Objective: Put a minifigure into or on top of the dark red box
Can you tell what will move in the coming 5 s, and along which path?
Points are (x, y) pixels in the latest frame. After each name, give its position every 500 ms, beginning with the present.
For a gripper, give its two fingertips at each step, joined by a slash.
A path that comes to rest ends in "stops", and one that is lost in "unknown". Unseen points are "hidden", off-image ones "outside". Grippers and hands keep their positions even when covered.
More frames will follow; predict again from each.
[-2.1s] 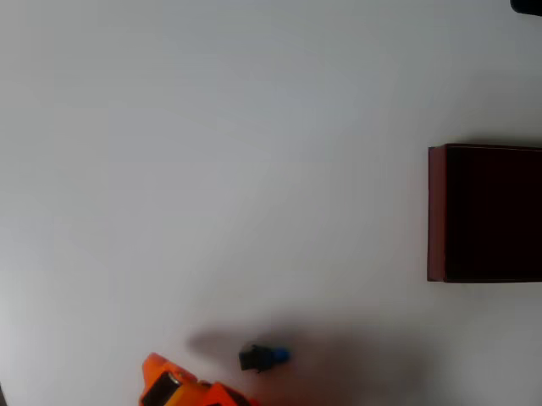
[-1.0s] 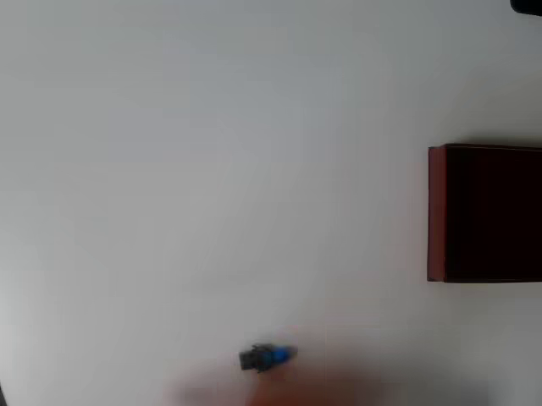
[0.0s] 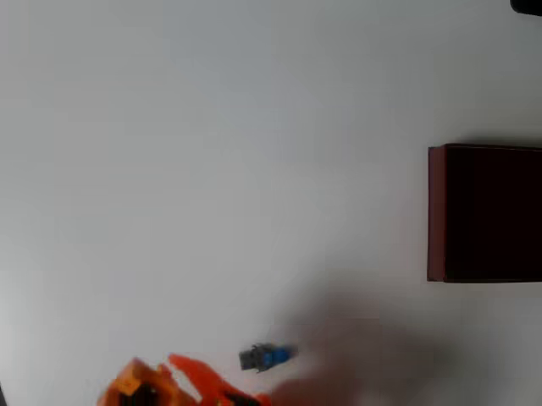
blue and grey minifigure: (264, 358) (264, 358) (264, 358) hidden hidden hidden hidden (224, 315) hidden (224, 315) (224, 315)
gripper: (158, 368)/(160, 365) (257, 341)/(280, 336) (262, 368)/(291, 369) (242, 356)/(273, 355) (251, 374)/(282, 372) (259, 381)/(288, 379) (246, 369)/(275, 364) (210, 344)/(238, 338) (216, 346)/(248, 343) (181, 321)/(206, 330) (236, 334)/(260, 353)

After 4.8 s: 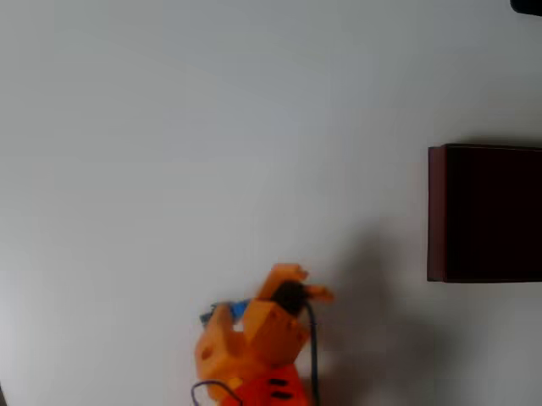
blue and grey minifigure: (224, 315) (224, 315) (224, 315) hidden hidden hidden hidden hidden (234, 306) stops
gripper: (226, 318)/(247, 334) (207, 321)/(231, 344) (175, 305)/(195, 328) (187, 306)/(204, 329) (196, 310)/(211, 332) (193, 300)/(206, 319) (202, 295)/(211, 309) (199, 305)/(226, 316) (135, 318)/(145, 289) (148, 361)/(143, 332) (173, 330)/(171, 292)

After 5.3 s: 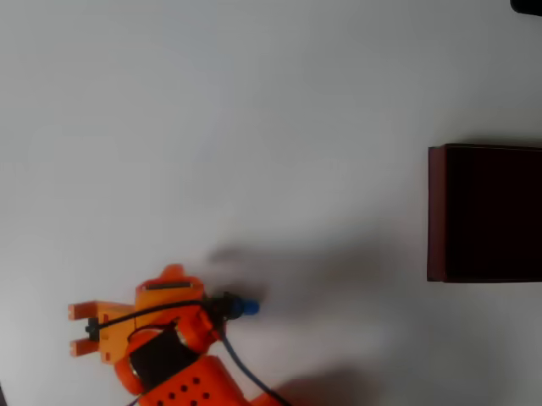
blue and grey minifigure: (234, 306) (234, 306) hidden hidden hidden hidden hidden hidden (503, 220) hidden hidden
gripper: (183, 316)/(180, 277) (208, 315)/(206, 276) (239, 318)/(242, 281) (245, 323)/(250, 295) (244, 330)/(247, 315) (242, 333)/(243, 326) (260, 293)/(262, 285) (454, 221)/(460, 216) (487, 242)/(501, 234) (390, 222)/(399, 210) (165, 274)/(165, 274)

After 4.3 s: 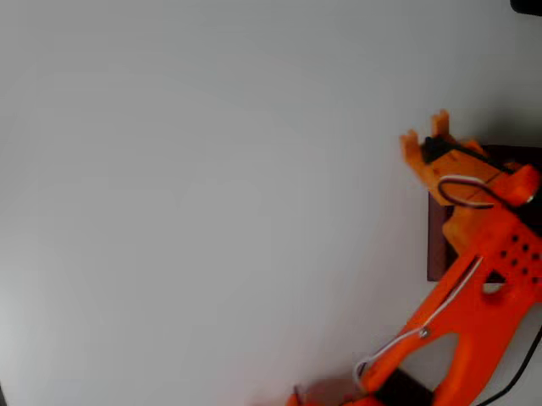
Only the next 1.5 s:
gripper: (453, 223)/(468, 211) (226, 249)/(226, 249) (166, 300)/(166, 300) (200, 309)/(197, 305)

